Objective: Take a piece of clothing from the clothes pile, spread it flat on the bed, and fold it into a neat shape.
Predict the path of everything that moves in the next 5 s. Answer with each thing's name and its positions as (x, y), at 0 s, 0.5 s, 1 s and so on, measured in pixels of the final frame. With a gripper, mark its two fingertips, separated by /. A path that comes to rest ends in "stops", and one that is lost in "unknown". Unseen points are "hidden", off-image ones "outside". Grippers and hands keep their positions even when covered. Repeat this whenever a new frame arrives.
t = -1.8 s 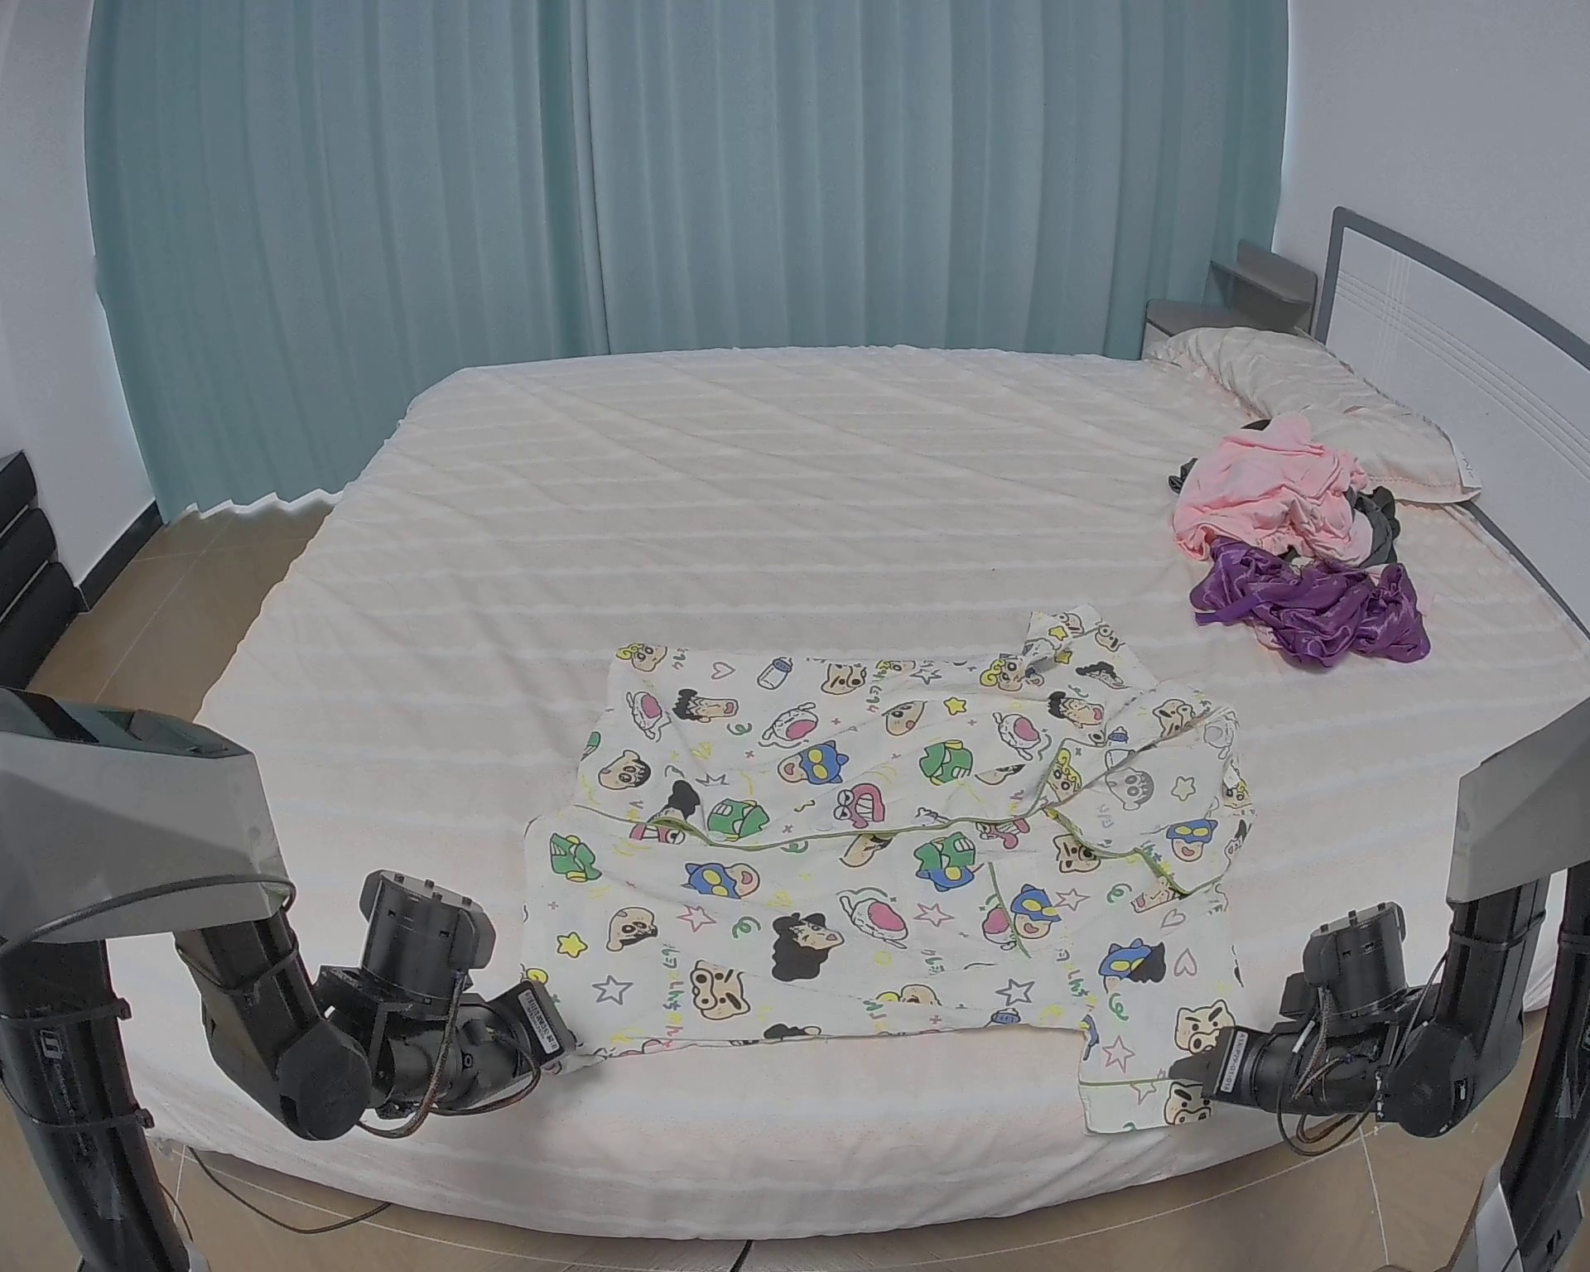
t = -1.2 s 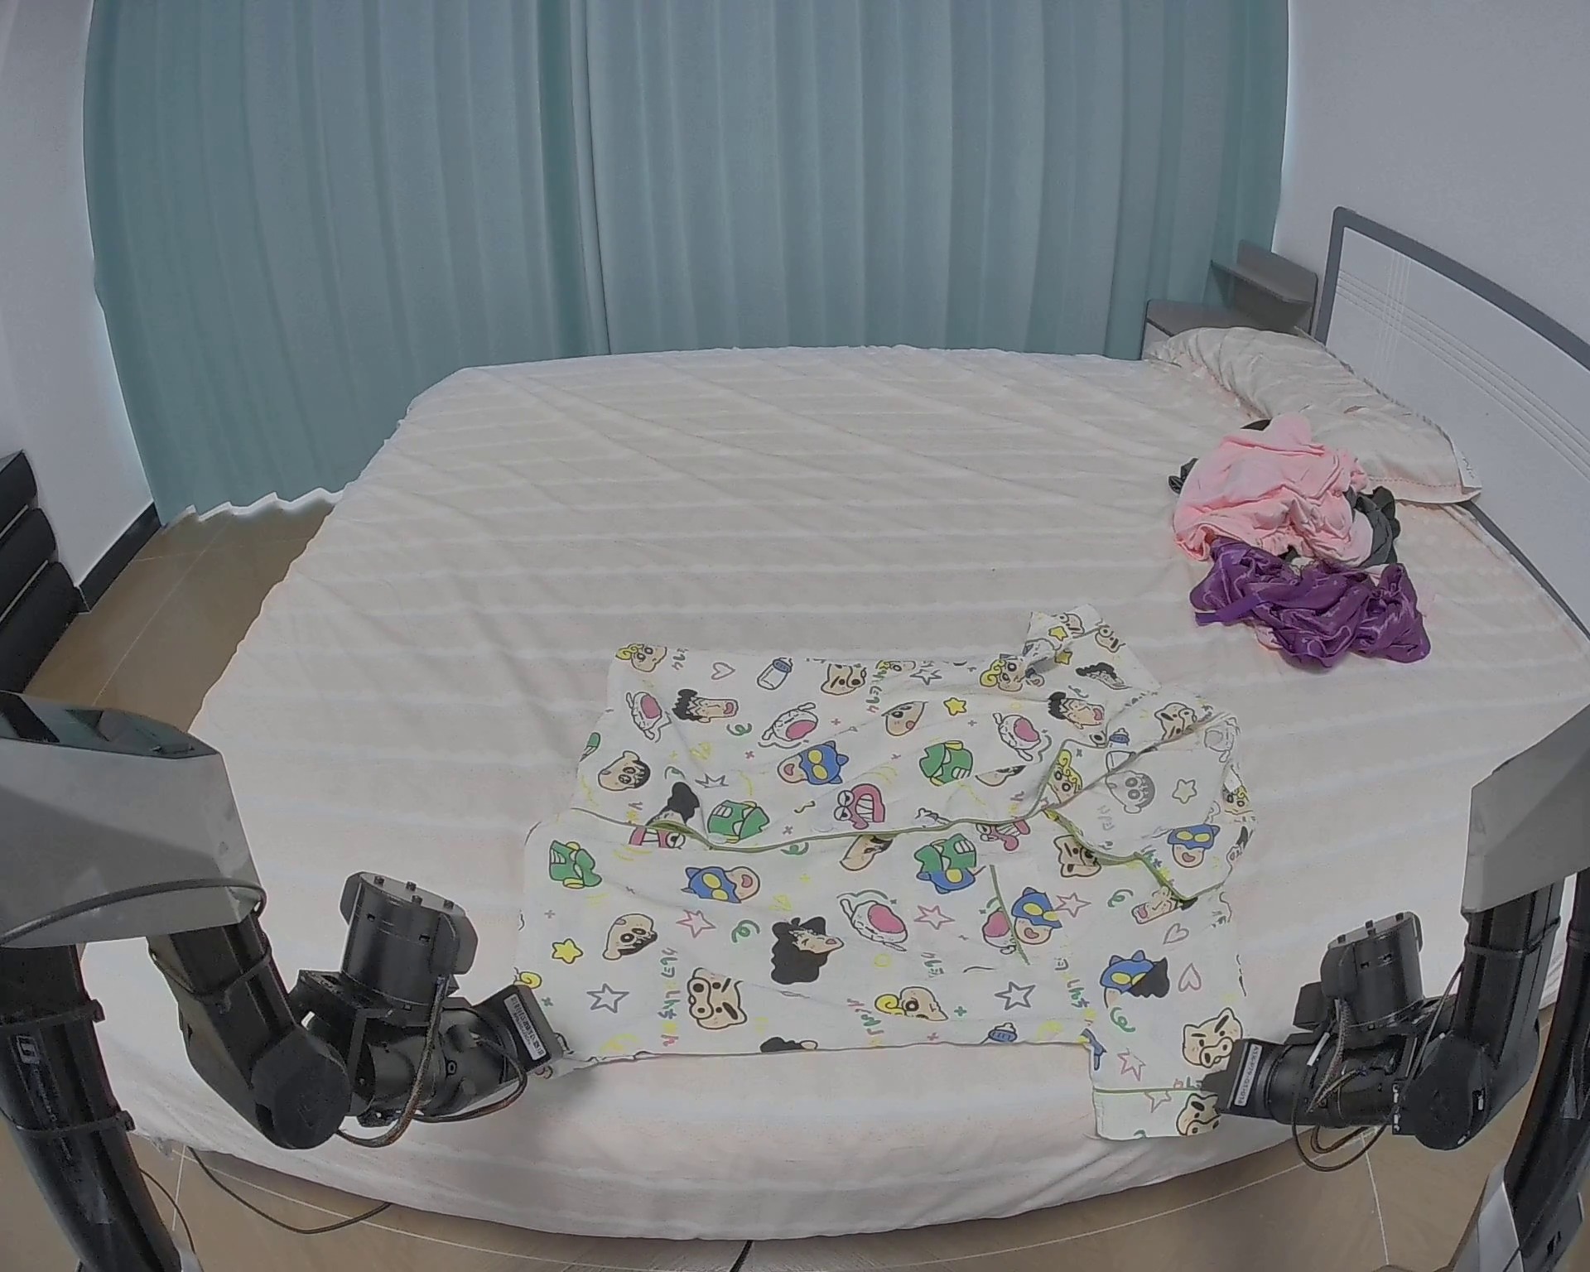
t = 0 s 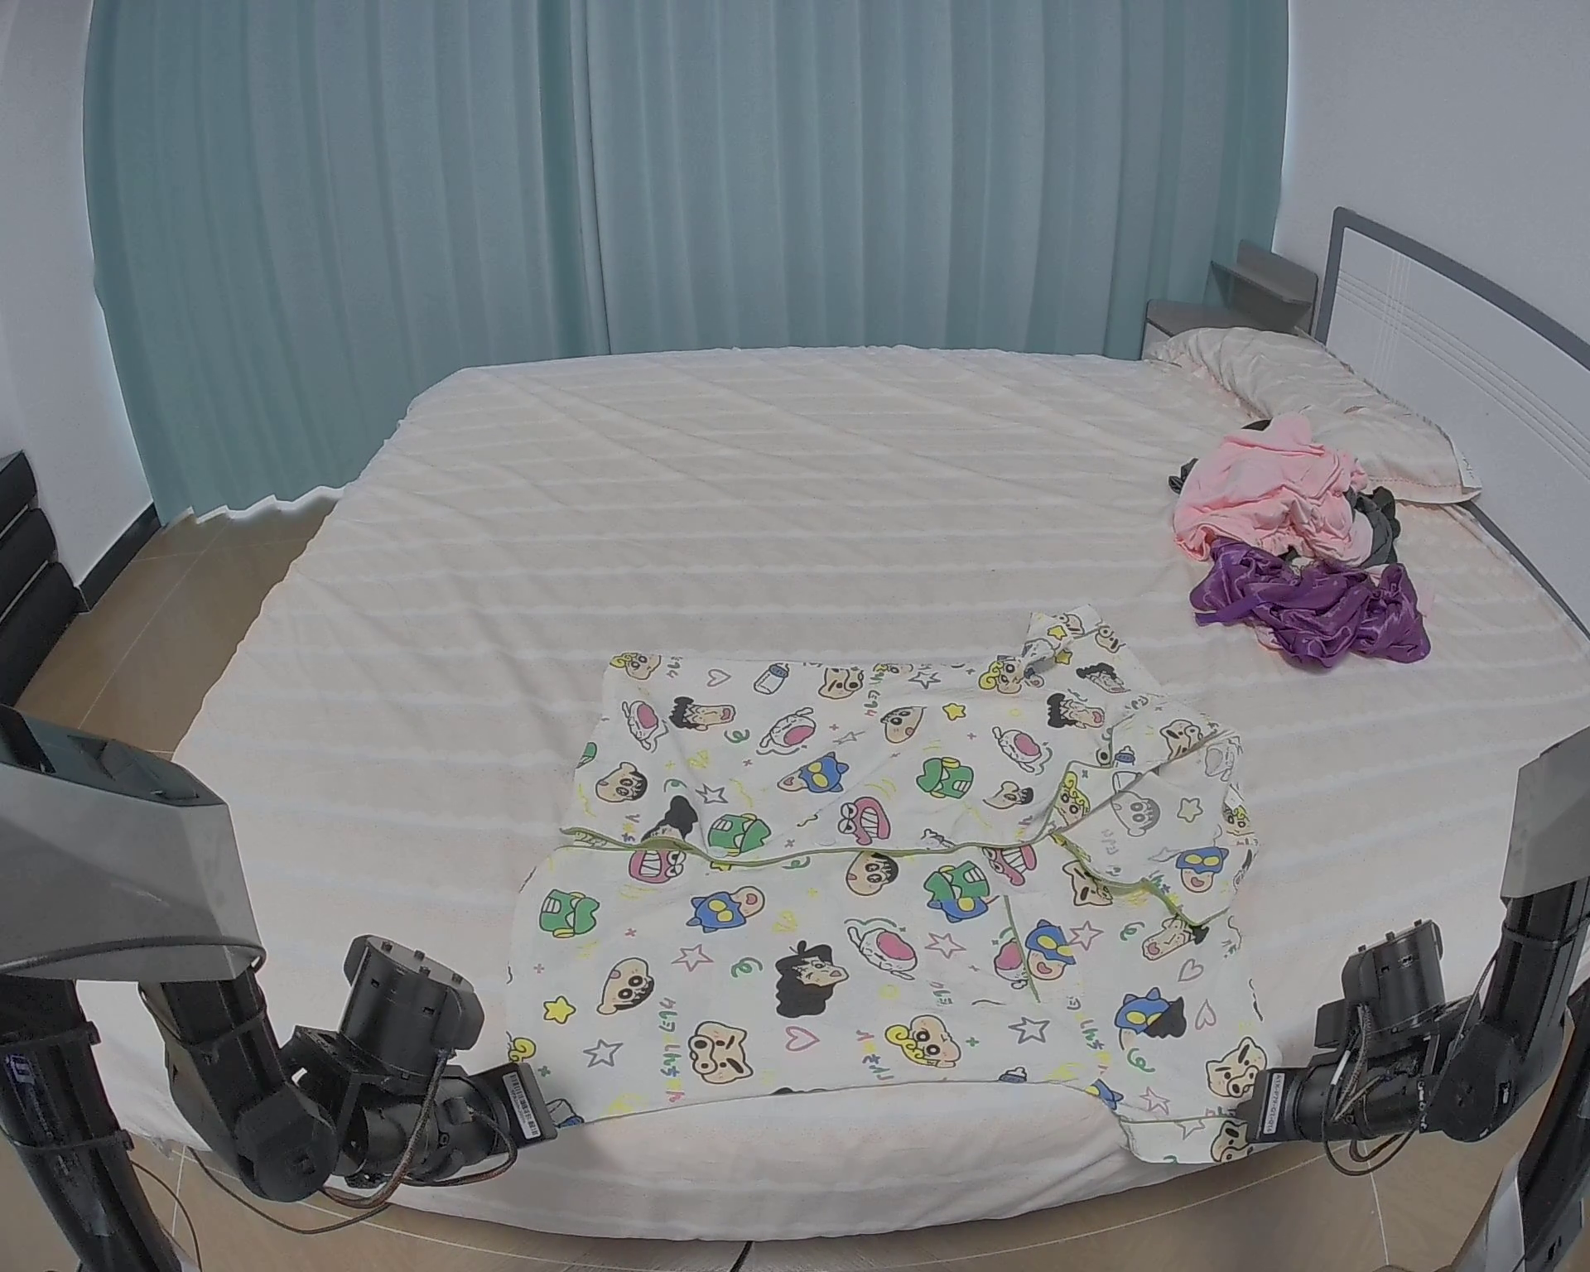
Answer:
white cartoon-print pajama shirt: (899, 887) (899, 887) (901, 893) (906, 928) (909, 964) (887, 979) (864, 988) stops
robot's left gripper: (530, 1114)/(538, 1111) (464, 1093)/(571, 1061) (462, 1063)/(563, 1020) (460, 1054)/(560, 1009) (461, 1056)/(561, 1011) (464, 1058)/(565, 1014) (449, 1027)/(548, 978) (471, 920)/(567, 870) (496, 937)/(589, 892) (524, 941)/(528, 939) (492, 946)/(518, 934)
robot's right gripper: (1245, 1111)/(1250, 1111) (1210, 1096)/(1301, 1098) (1224, 1061)/(1313, 1069) (1227, 1050)/(1316, 1058) stops

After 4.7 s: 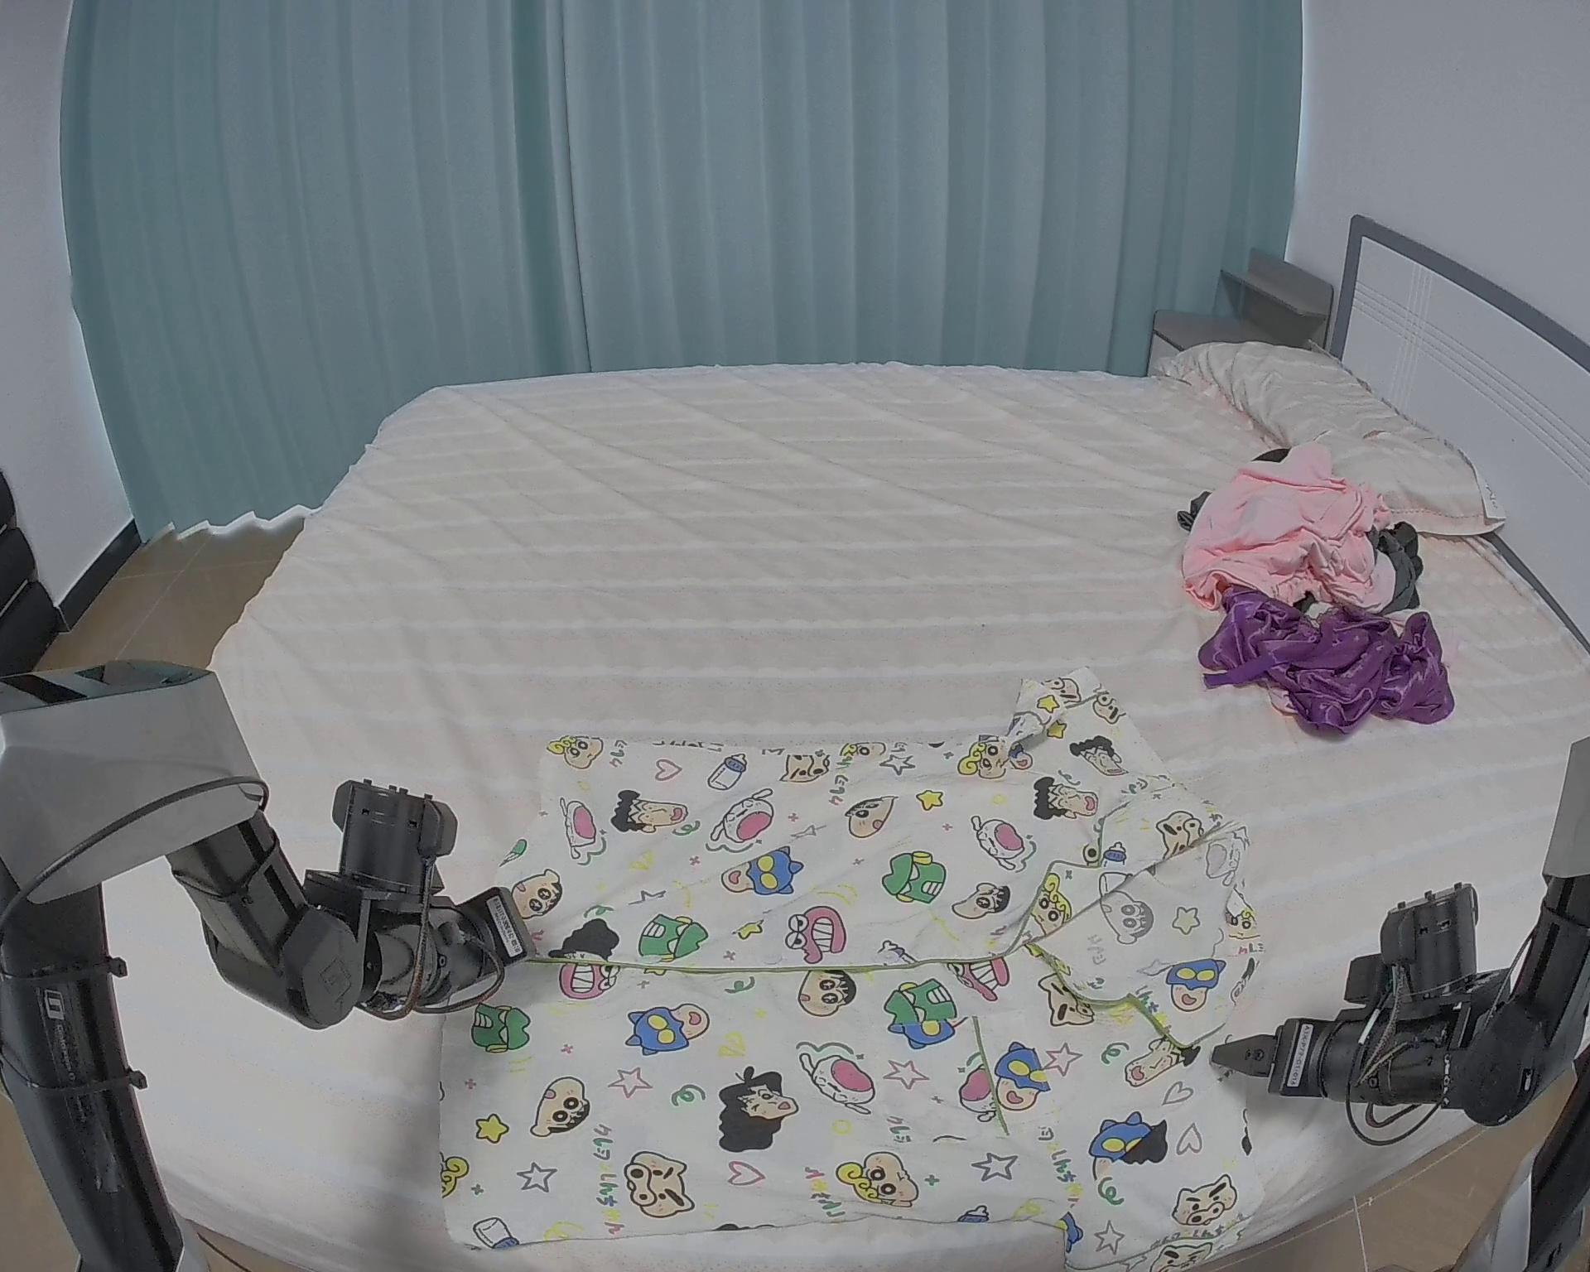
robot's left gripper: (509, 944)/(513, 942) (461, 963)/(548, 920) (434, 977)/(523, 917) (429, 993)/(514, 927) (431, 1011)/(515, 946) stops
robot's right gripper: (1219, 1052)/(1309, 1060) (1222, 1019)/(1309, 1035) (1202, 817)/(1280, 864) (1106, 668)/(1173, 748) (1045, 665)/(1110, 743) (1029, 672)/(1077, 728) (1031, 698)/(1034, 701) (981, 664)/(1052, 735) (974, 715)/(1045, 780) (1013, 747)/(1017, 751) (981, 698)/(1037, 735)

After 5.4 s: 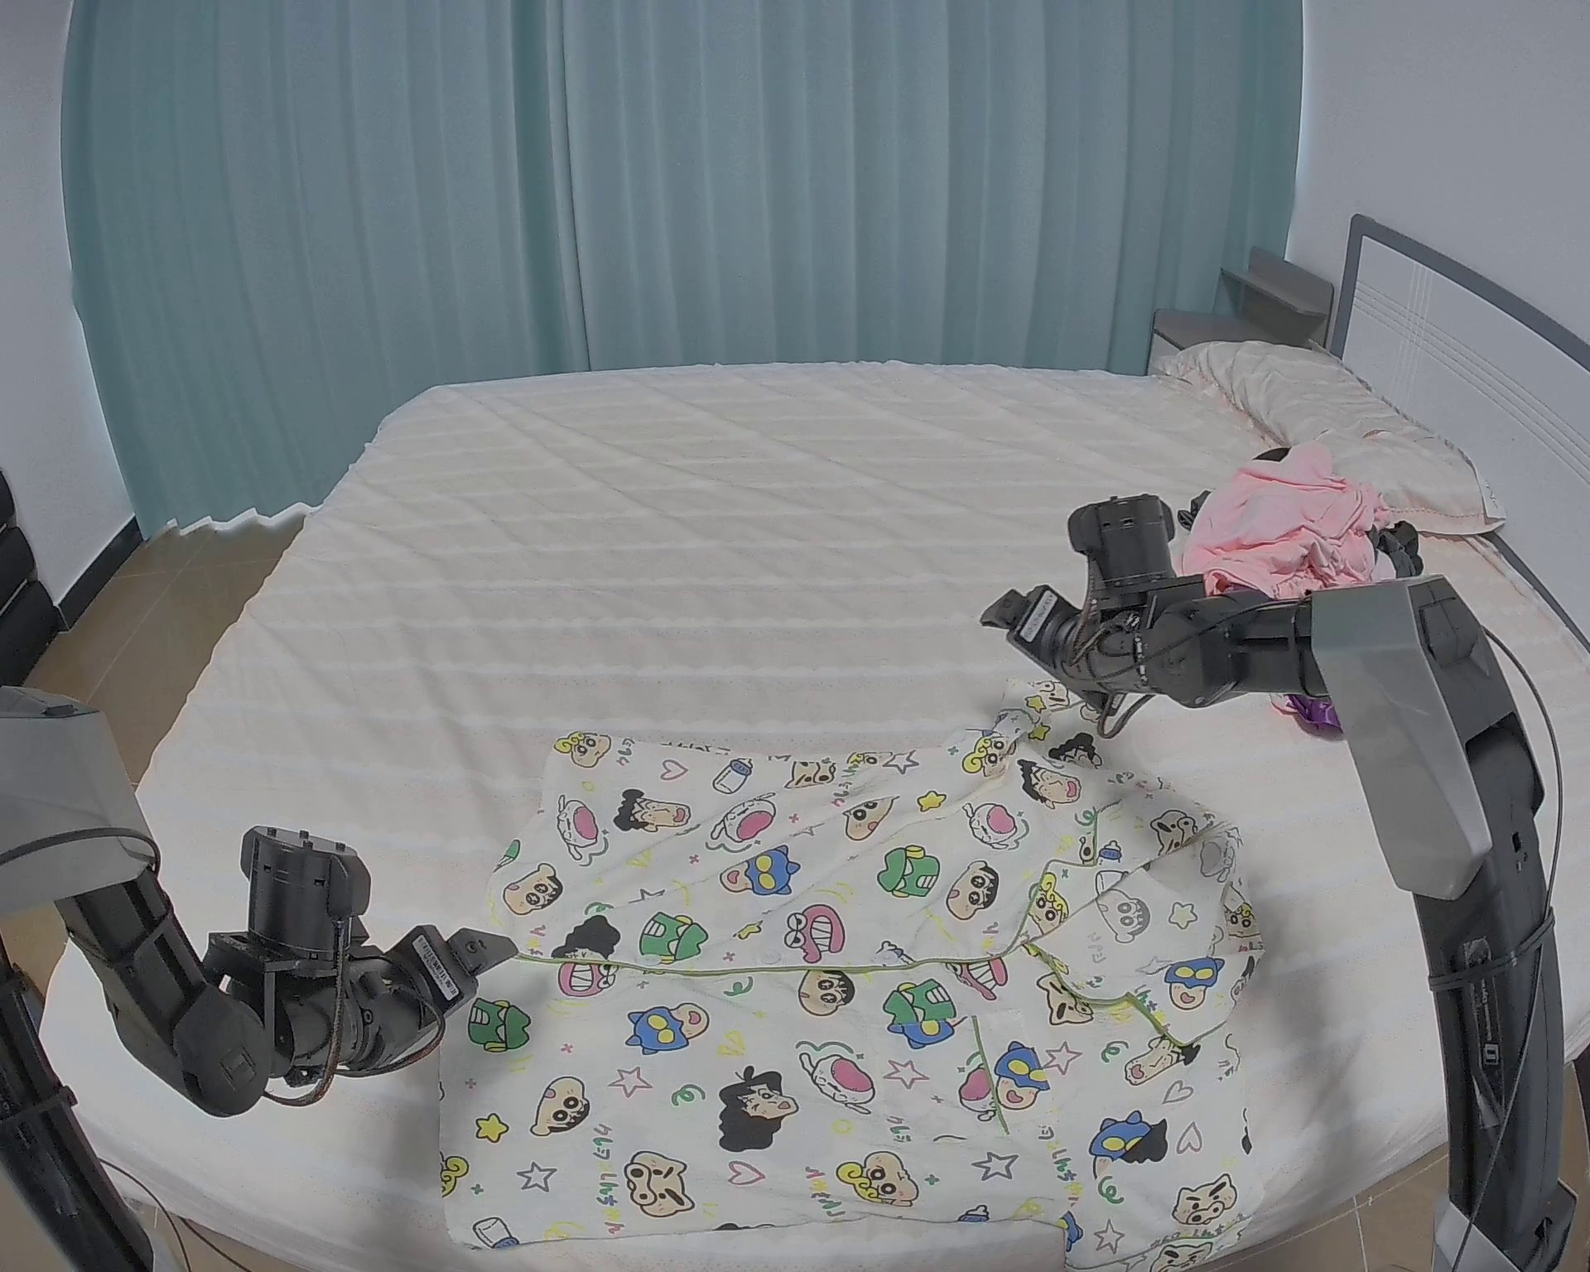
robot's right gripper: (996, 622)/(1076, 685) (1070, 666)/(1144, 728) (1103, 725)/(1111, 731) (1136, 681)/(1139, 684) (1136, 683)/(1153, 698) (1079, 699)/(1134, 745) (1116, 704)/(1119, 708) (1126, 654)/(1130, 657) (1127, 678)/(1130, 681) (1135, 731)/(1181, 767) (1139, 671)/(1204, 736)

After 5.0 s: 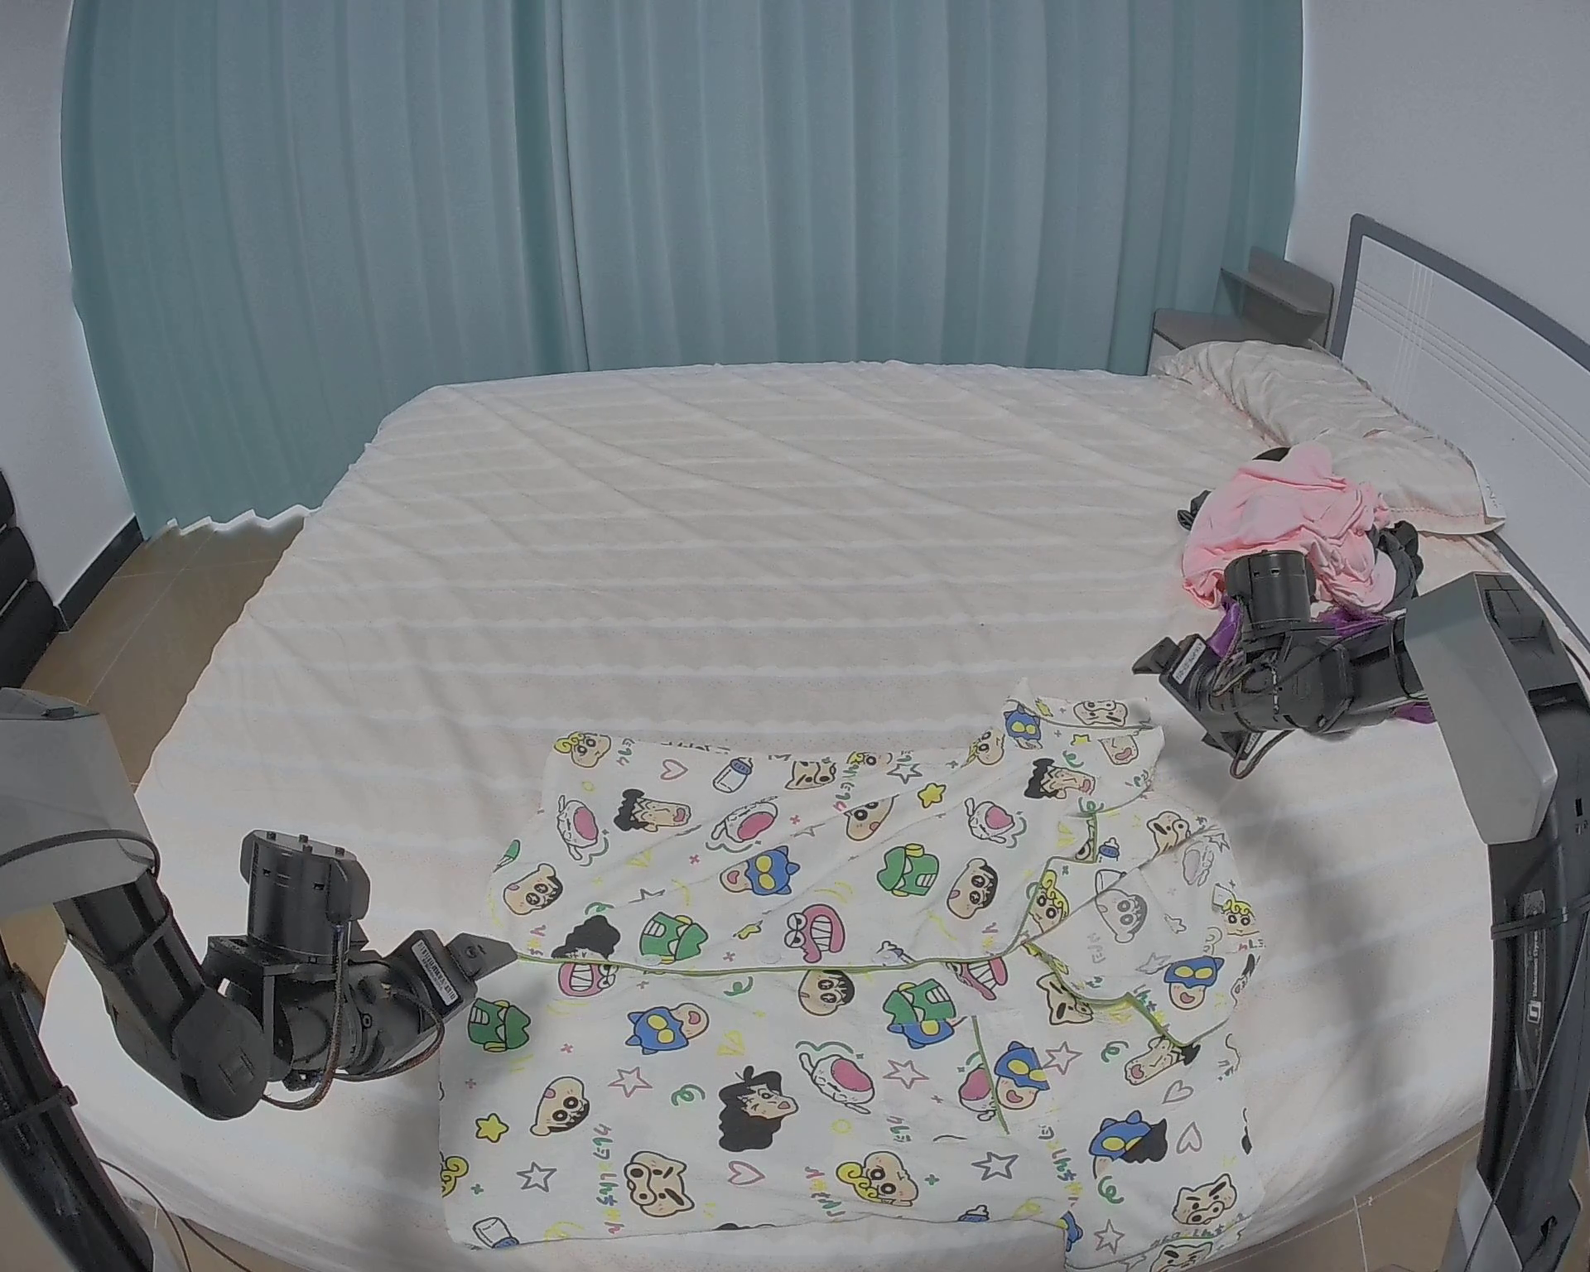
white cartoon-print pajama shirt: (864, 996) (864, 996) (864, 996) (864, 996) (864, 996) (864, 976) (863, 908) (862, 879) stops
robot's left gripper: (427, 1022)/(510, 956) (428, 1021)/(510, 956) (427, 1022)/(510, 957) (427, 1023)/(510, 957) (431, 1017)/(512, 950) (433, 1036)/(510, 966) (446, 1086)/(527, 1018) (479, 1129)/(571, 1071) (496, 1107)/(587, 1043) (522, 1086)/(526, 1082) (510, 1065)/(515, 1062)
robot's right gripper: (1139, 671)/(1204, 736) (1132, 706)/(1158, 742) (1138, 648)/(1141, 652) (1146, 680)/(1149, 683) (1192, 717)/(1231, 752) (1246, 848)/(1321, 910) (1242, 929)/(1311, 990) (1225, 983)/(1297, 1036) (1221, 987)/(1293, 1039) (1218, 987)/(1291, 1039) (1186, 979)/(1265, 1021)

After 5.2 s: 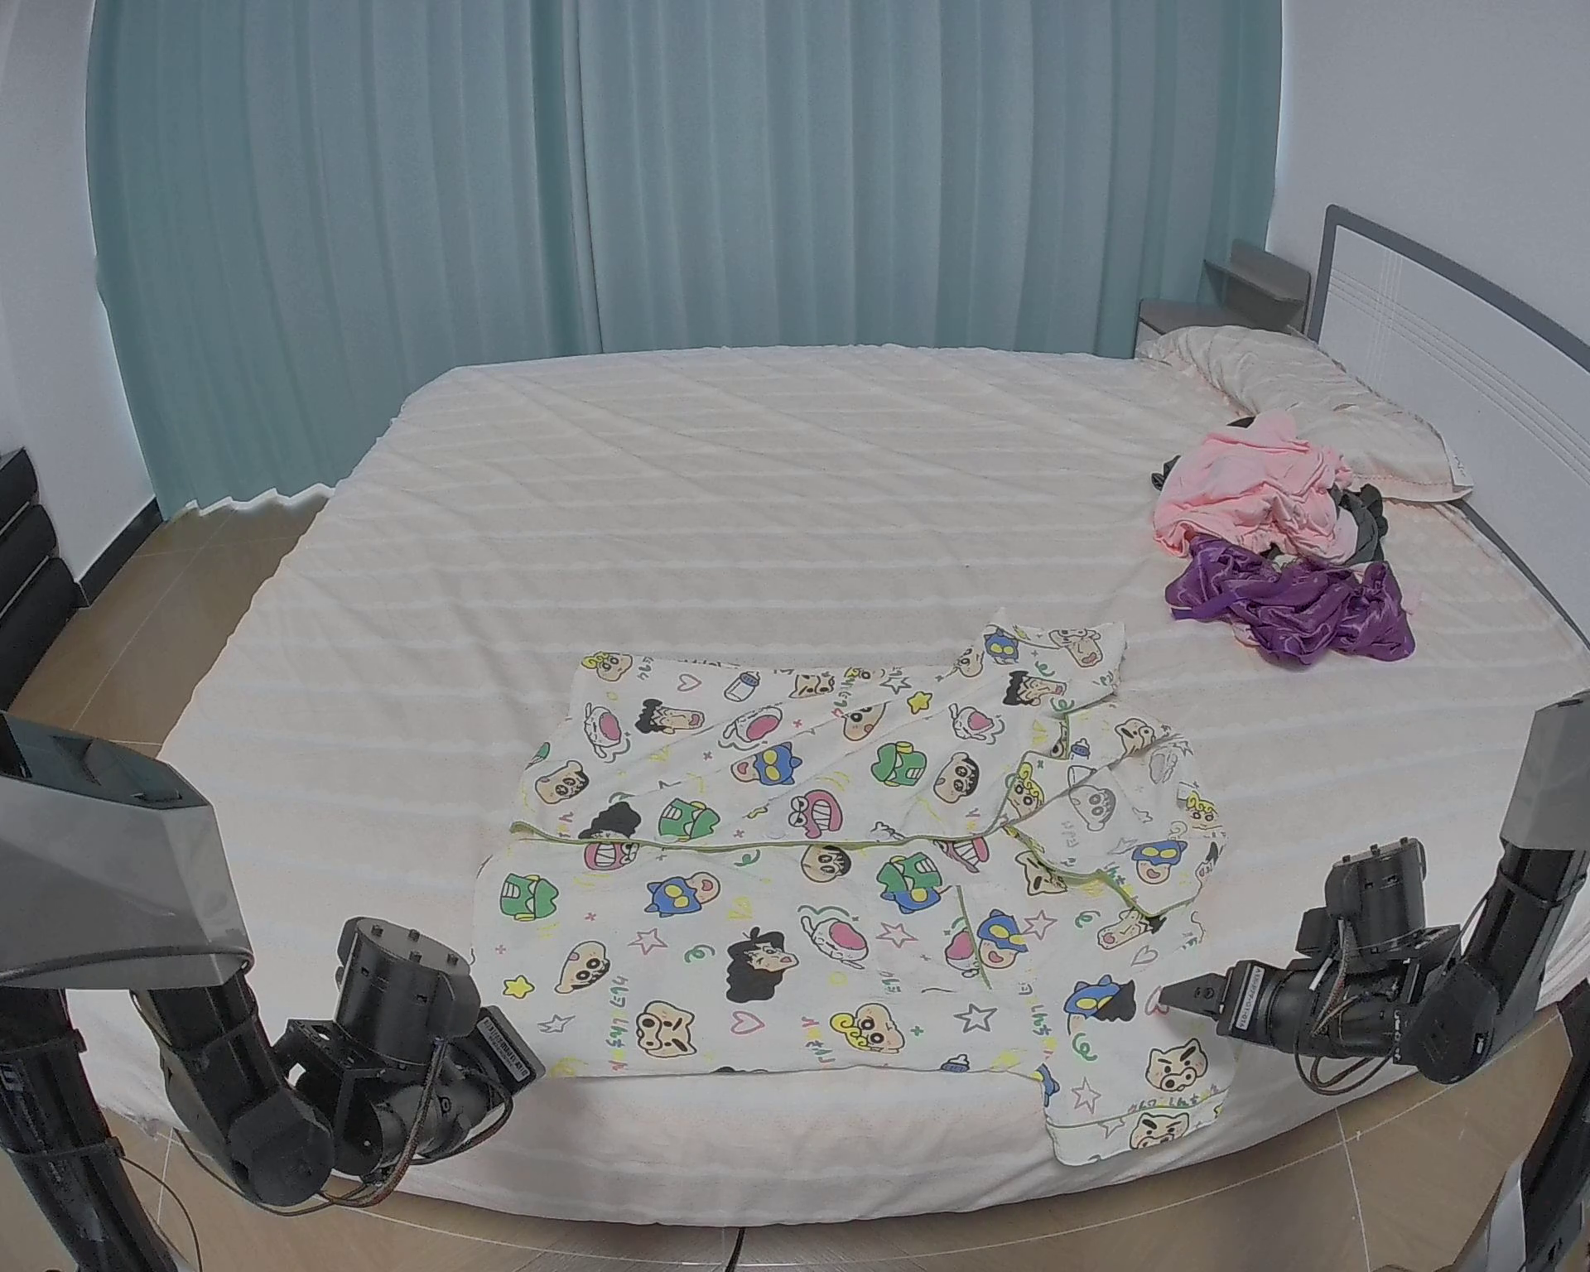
white cartoon-print pajama shirt: (862, 879) (862, 865) (862, 850) (864, 853) (864, 855) (864, 855) (864, 857) (866, 866) (870, 884) (878, 907) (879, 932)
robot's left gripper: (512, 1061)/(516, 1058) (509, 1053)/(513, 1050) (510, 1017)/(514, 1014) (515, 1020)/(518, 1016) (516, 1026)/(519, 1023) (519, 1031)/(523, 1027) (519, 1032)/(523, 1029) (518, 1033)/(522, 1030) (508, 1047)/(513, 1044) (516, 1100)/(521, 1099) (501, 1129)/(506, 1128)
robot's right gripper: (1166, 995)/(1252, 1020) (1172, 979)/(1184, 982) (1183, 875)/(1186, 877) (1189, 874)/(1260, 914) (1238, 921)/(1307, 957) (1180, 999)/(1256, 1014) (1159, 1007)/(1224, 1016) (1197, 1026)/(1202, 1027) (1232, 1074)/(1237, 1075) (1278, 1117)/(1283, 1117) (1295, 1130)/(1300, 1130)

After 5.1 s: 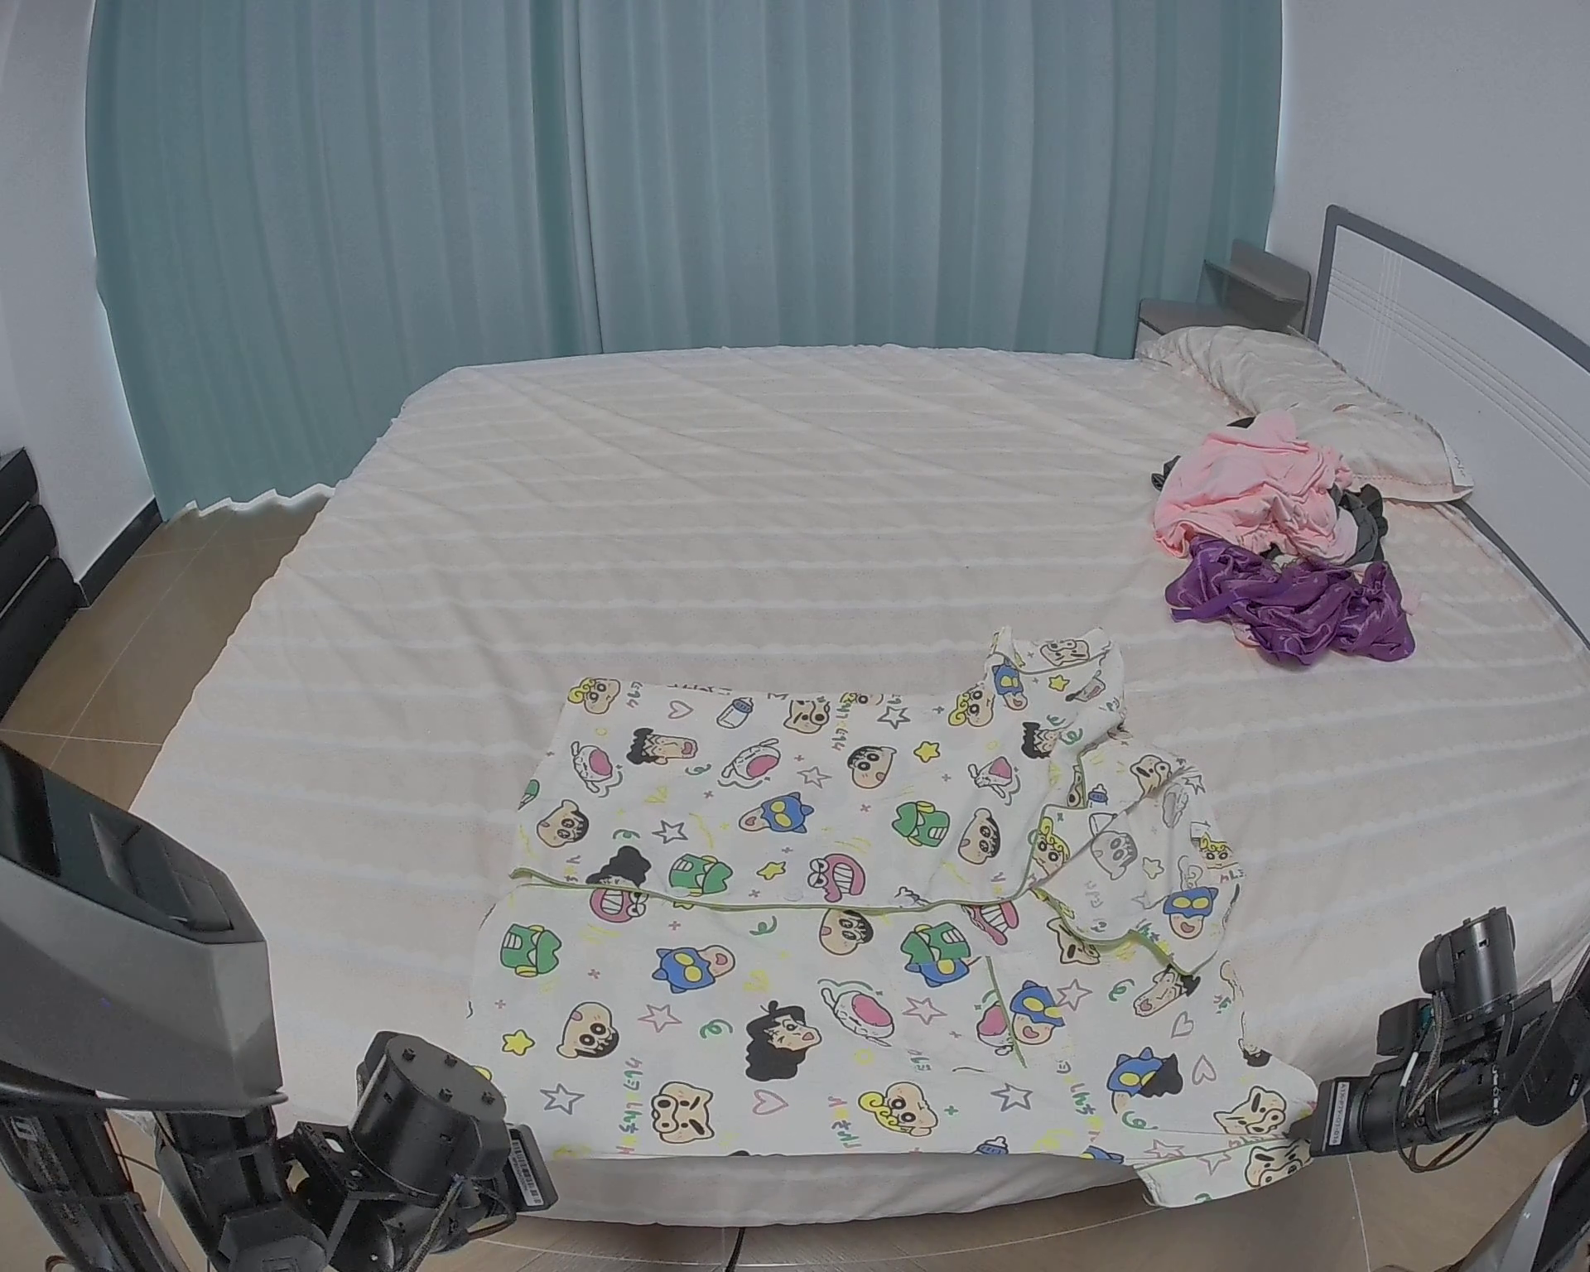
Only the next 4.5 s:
white cartoon-print pajama shirt: (879, 937) (879, 954) (870, 981) (877, 941) (872, 903) (864, 887) stops
robot's left gripper: (502, 1141)/(508, 1140) (485, 1150)/(491, 1150) (452, 1174)/(459, 1175) (471, 1066)/(478, 1065) (497, 969)/(502, 968) (502, 917)/(506, 914) (526, 898)/(530, 895) (510, 894)/(560, 858) (445, 901)/(528, 820) (427, 999)/(505, 910)
robot's right gripper: (1298, 1128)/(1303, 1128) (1307, 1135)/(1313, 1135) (1308, 1139)/(1313, 1138) (1307, 1067)/(1312, 1067) (1288, 962)/(1293, 963) (1256, 884)/(1260, 887) (1238, 870)/(1242, 873) (1213, 840)/(1250, 876) (1225, 790)/(1278, 881) (1207, 835)/(1258, 935)

